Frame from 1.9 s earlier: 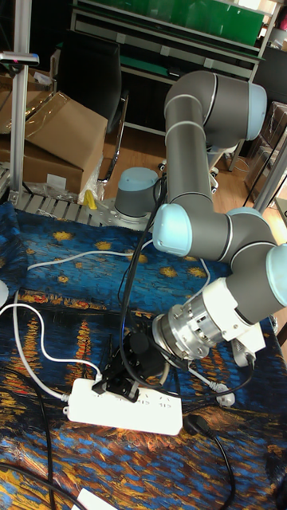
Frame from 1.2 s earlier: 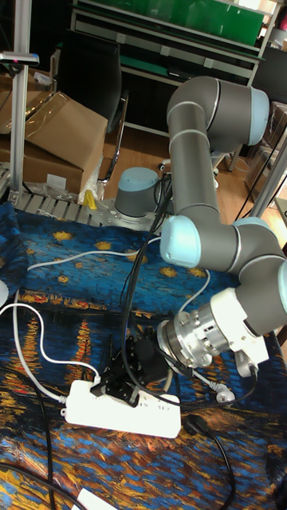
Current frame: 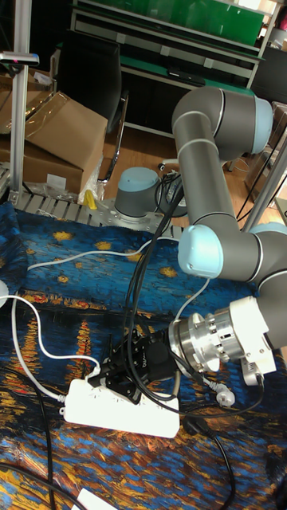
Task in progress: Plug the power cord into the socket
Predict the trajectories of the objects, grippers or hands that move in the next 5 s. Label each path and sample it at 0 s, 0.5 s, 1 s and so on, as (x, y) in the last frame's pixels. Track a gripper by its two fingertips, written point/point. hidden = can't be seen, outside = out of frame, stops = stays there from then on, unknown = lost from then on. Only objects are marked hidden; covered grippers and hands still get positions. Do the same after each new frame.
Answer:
white plug: (95, 376) (96, 379) (98, 381) (99, 384) (99, 384) (100, 385) (100, 385) (100, 385) (99, 387) (98, 389) (98, 391)
black two-finger gripper: (90, 383)/(95, 373) (92, 385)/(97, 375) (93, 388)/(98, 378) (95, 390)/(100, 380) (95, 391)/(100, 380) (95, 391)/(100, 380) (95, 391)/(100, 380) (95, 392)/(100, 381) (95, 393)/(100, 383) (94, 396)/(99, 385) (93, 397)/(98, 386)

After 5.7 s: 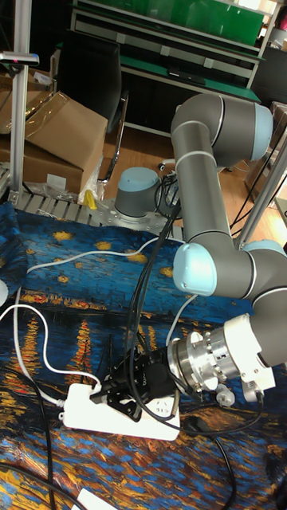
black two-finger gripper: (92, 400)/(97, 389) (94, 400)/(99, 388) (96, 399)/(101, 388) (97, 400)/(102, 386) (96, 400)/(102, 383) (96, 401)/(101, 380) (113, 408)/(115, 387) (125, 413)/(123, 392) (114, 405)/(114, 386) (107, 400)/(108, 382) (104, 400)/(106, 383)

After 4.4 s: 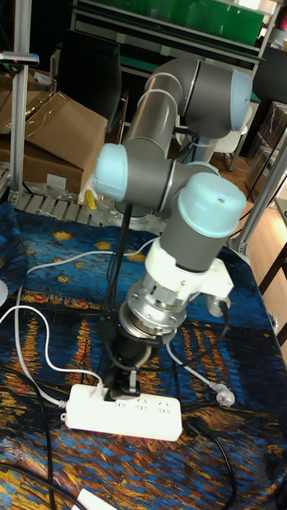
black two-finger gripper: (108, 400)/(109, 382) (104, 400)/(106, 383) (101, 400)/(104, 384) (99, 400)/(102, 386) (96, 400)/(99, 387) (97, 401)/(100, 389) (97, 402)/(100, 391) (99, 405)/(102, 392) (104, 408)/(107, 394) (113, 402)/(115, 387) (127, 380)/(129, 369)

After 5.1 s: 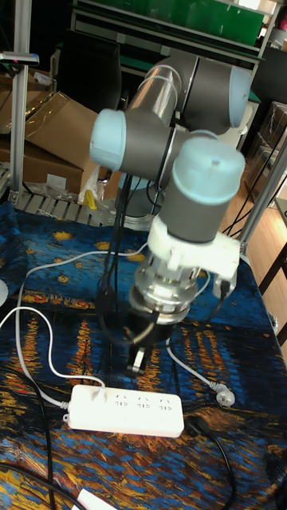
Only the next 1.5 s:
black two-finger gripper: (130, 375)/(132, 365) (133, 387)/(136, 380) (137, 401)/(141, 399) (139, 406)/(143, 407)

